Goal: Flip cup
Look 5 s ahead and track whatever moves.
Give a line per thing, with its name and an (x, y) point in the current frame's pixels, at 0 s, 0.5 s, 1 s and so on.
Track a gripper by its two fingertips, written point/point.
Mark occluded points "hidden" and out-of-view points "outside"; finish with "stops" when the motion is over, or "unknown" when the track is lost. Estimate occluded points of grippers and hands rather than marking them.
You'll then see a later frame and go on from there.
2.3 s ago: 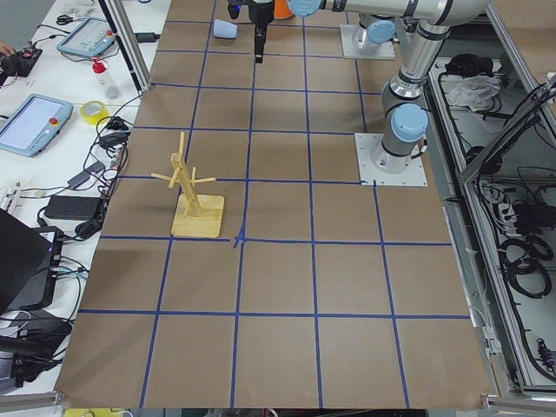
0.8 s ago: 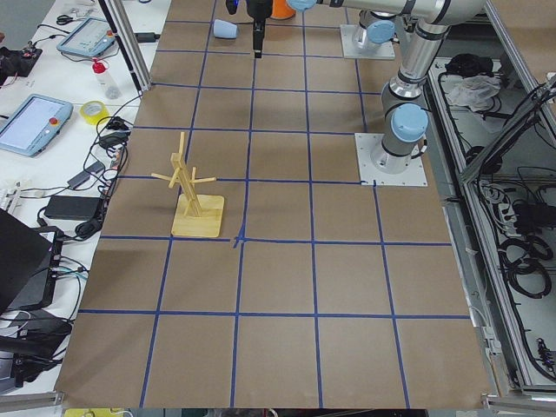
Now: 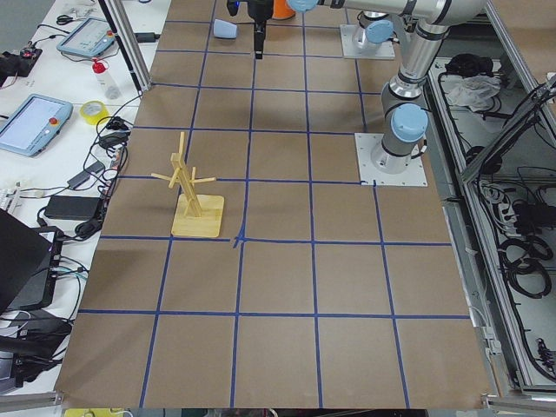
light blue cup: (225, 30) (225, 30) (225, 30) (225, 30) (224, 30) (221, 35) (217, 39) (216, 51) (218, 68) (221, 80) (226, 88)
robot's right gripper: (236, 8)/outside (231, 11)/(234, 0) (227, 26)/(230, 15) (228, 37)/(231, 27) (225, 38)/(228, 27) (220, 32)/(222, 22) (221, 44)/(216, 34) (223, 61)/(211, 52) (226, 78)/(211, 70) (233, 89)/(217, 83) (239, 99)/(223, 93)

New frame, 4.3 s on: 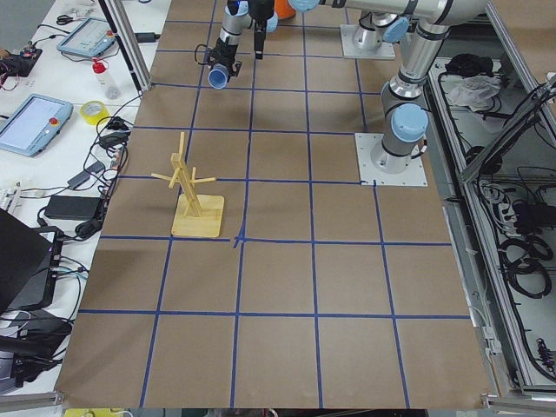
light blue cup: (219, 76) (224, 85) (229, 93) (233, 99) (231, 100) (230, 101) (230, 101) (230, 101) hidden hidden hidden
robot's left gripper: (259, 60)/(261, 43) (259, 60)/(261, 43) (260, 60)/(261, 43) (260, 59)/(262, 42) (258, 62)/(259, 45) (245, 86)/(246, 68) (229, 106)/(233, 86) (235, 109)/(237, 88) (236, 102)/(235, 85) (236, 94)/(235, 90) (223, 83)/(222, 82)
robot's right gripper: (229, 84)/(213, 77) (236, 95)/(220, 89) (241, 102)/(225, 97) (242, 103)/(225, 98) (241, 99)/(221, 92) (229, 75)/(215, 62) (230, 32)/(226, 19) (246, 5)/outside outside (243, 5)/outside outside

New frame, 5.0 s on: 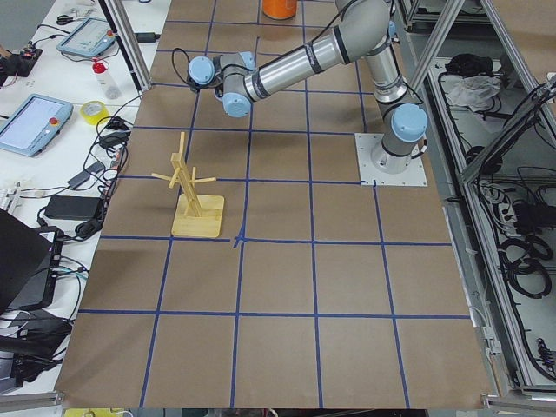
robot's left gripper: (224, 83)/(223, 82) (211, 103)/(211, 101) (210, 129)/(211, 128) (214, 135)/(215, 133) (207, 129)/(216, 116) (213, 91)/(223, 78) (241, 66)/(248, 52) (248, 63)/(253, 48) (254, 56)/(255, 39) (261, 58)/(262, 41) (261, 59)/(262, 41)

